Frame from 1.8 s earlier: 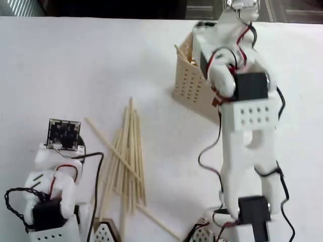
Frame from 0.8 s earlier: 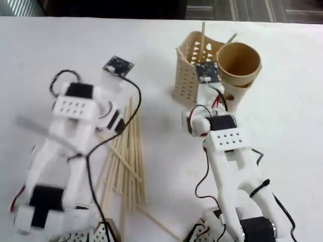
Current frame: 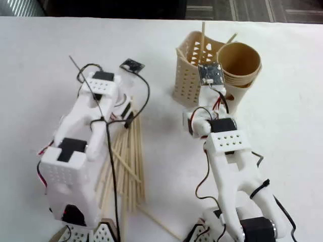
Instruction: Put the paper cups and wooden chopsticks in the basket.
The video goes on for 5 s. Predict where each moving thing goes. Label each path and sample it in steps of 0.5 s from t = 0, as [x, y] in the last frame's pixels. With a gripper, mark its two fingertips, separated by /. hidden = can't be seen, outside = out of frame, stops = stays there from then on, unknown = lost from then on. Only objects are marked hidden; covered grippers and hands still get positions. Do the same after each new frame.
wooden chopstick: [113, 151] [109, 152] [105, 154] hidden hidden hidden hidden hidden [78, 146] stops
wooden chopstick: [121, 150] [117, 150] [113, 150] [105, 150] [96, 150] hidden [110, 91] hidden hidden [203, 68] [203, 68]
wooden chopstick: [111, 174] [109, 173] [107, 172] [102, 170] [95, 169] stops
wooden chopstick: [106, 169] [103, 168] [101, 167] hidden hidden hidden hidden [88, 164] stops
left gripper: [107, 121]/[126, 129] [110, 123]/[125, 129] [114, 125]/[124, 129] [118, 127]/[125, 130] [122, 129]/[126, 131] [125, 97]/[129, 99] [123, 65]/[127, 67] [167, 18]/[172, 20] [197, 18]/[203, 20] [191, 18]/[207, 22] [122, 45]/[137, 49]
right gripper: [194, 120]/[206, 118] [195, 120]/[207, 118] [196, 119]/[208, 118] [197, 119]/[209, 118] [197, 119]/[209, 118] [197, 119]/[209, 118] [197, 119]/[209, 118] [201, 120]/[213, 120] [201, 120]/[213, 120] [201, 120]/[213, 120] [187, 124]/[200, 121]

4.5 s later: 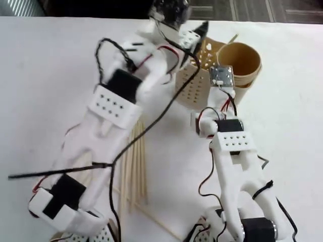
wooden chopstick: [144, 159] [144, 159] [144, 159] [144, 159] [144, 159] [144, 159] [152, 155] [159, 144] hidden hidden hidden
wooden chopstick: [141, 156] [141, 156] [141, 156] [141, 156] [141, 156] [141, 156] [149, 158] [156, 159] stops
wooden chopstick: [139, 158] [139, 158] [139, 158] [139, 158] [139, 158] [139, 158] [144, 159] [147, 159] stops
left gripper: [191, 18]/[207, 22] [122, 45]/[137, 49] [53, 73]/[67, 76] [56, 97]/[70, 99] [60, 120]/[73, 122] [63, 144]/[76, 145] [64, 145]/[77, 147] stops
right gripper: [201, 120]/[213, 120] [187, 124]/[200, 121] [173, 127]/[186, 123] [160, 129]/[173, 124] [147, 131]/[160, 126] [134, 133]/[147, 127] [140, 124]/[148, 121] [148, 110]/[152, 109] [180, 47]/[185, 46] [204, 10]/[210, 9] [208, 6]/[217, 6]

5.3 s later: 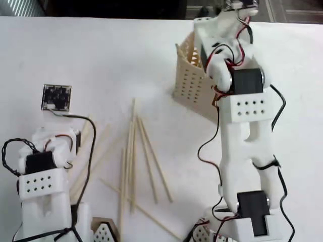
wooden chopstick: [156, 159] [156, 159] [156, 159] [156, 159] [165, 153] [168, 144] hidden hidden hidden [205, 67] [205, 67]
wooden chopstick: [147, 159] [147, 159] [147, 159] [148, 159] [156, 154] stops
left gripper: [65, 146]/[77, 148] [65, 147]/[78, 149] [65, 147]/[78, 149] [65, 147]/[78, 149] [65, 147]/[78, 149] [65, 147]/[78, 149] [65, 147]/[78, 149] [65, 147]/[78, 148] [64, 145]/[77, 146] [73, 144]/[87, 148] [77, 138]/[95, 146]
right gripper: [203, 8]/[218, 9] [151, 107]/[166, 101] [138, 134]/[152, 126] [138, 142]/[148, 136] [143, 130]/[147, 128] [145, 116]/[149, 113] [178, 52]/[183, 50] [203, 6]/[210, 5] [191, 28]/[203, 25] [186, 84]/[200, 81] [185, 118]/[198, 115]

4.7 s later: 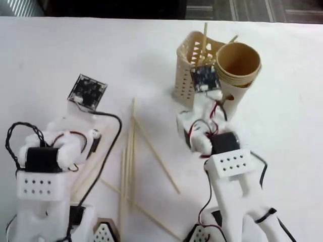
wooden chopstick: [78, 146] [78, 146] [78, 146] hidden hidden [96, 107] hidden hidden [201, 63] [203, 66] [203, 66]
left gripper: [80, 144]/[94, 149] [75, 134]/[95, 144] [72, 131]/[94, 140] [78, 129]/[86, 133] [96, 110]/[101, 112] [115, 77]/[120, 79] [148, 38]/[154, 40] [176, 16]/[185, 18] [195, 10]/[210, 12] [150, 20]/[166, 24] [105, 41]/[121, 45]
right gripper: [186, 115]/[199, 112] [184, 120]/[198, 117] [184, 120]/[198, 117] [190, 117]/[203, 115] [190, 116]/[204, 114] [198, 115]/[212, 114] [209, 112]/[222, 112] [212, 110]/[225, 111] [212, 110]/[225, 111] [210, 110]/[223, 111] [203, 112]/[216, 112]

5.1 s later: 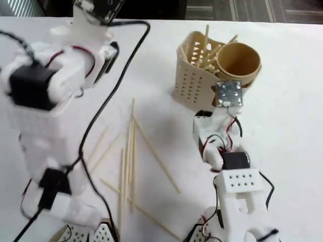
wooden chopstick: [132, 141] [132, 141] [132, 141] [132, 141] [132, 141] [132, 141] [133, 141] [135, 141] [138, 141] [142, 141] [152, 101]
wooden chopstick: [134, 166] [134, 166] [134, 166] [134, 166] [134, 166] [136, 166] [139, 167] [142, 167] [148, 167] [156, 160] [160, 109]
wooden chopstick: [122, 195] [122, 195] [122, 195] [122, 195] [122, 195] [122, 195] [127, 193] [138, 190] stops
left gripper: [99, 45]/[115, 49] [61, 88]/[77, 91] [49, 121]/[64, 122] [52, 143]/[66, 141] [52, 146]/[67, 144] stops
right gripper: [201, 113]/[215, 112] [176, 127]/[190, 123] [147, 140]/[161, 133] [120, 150]/[136, 143] [119, 151]/[134, 144] [122, 149]/[135, 143] [125, 148]/[135, 143] [127, 150]/[136, 145] [132, 148]/[138, 144] [135, 136]/[140, 133] [145, 91]/[151, 90]

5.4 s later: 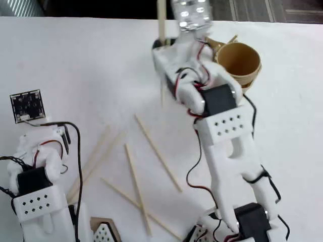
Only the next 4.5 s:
wooden chopstick: [163, 48] hidden hidden hidden [210, 49] hidden [207, 62] stops
wooden chopstick: [162, 45] hidden hidden [216, 28] [213, 35] [193, 39] stops
right gripper: [159, 41]/[166, 40] [187, 17]/[194, 16] [211, 1]/[218, 1] [214, 7]/[221, 7] [209, 35]/[216, 35] [207, 20]/[222, 20] [163, 105]/[177, 98] [148, 148]/[161, 139] [141, 150]/[155, 141] [145, 146]/[156, 138]

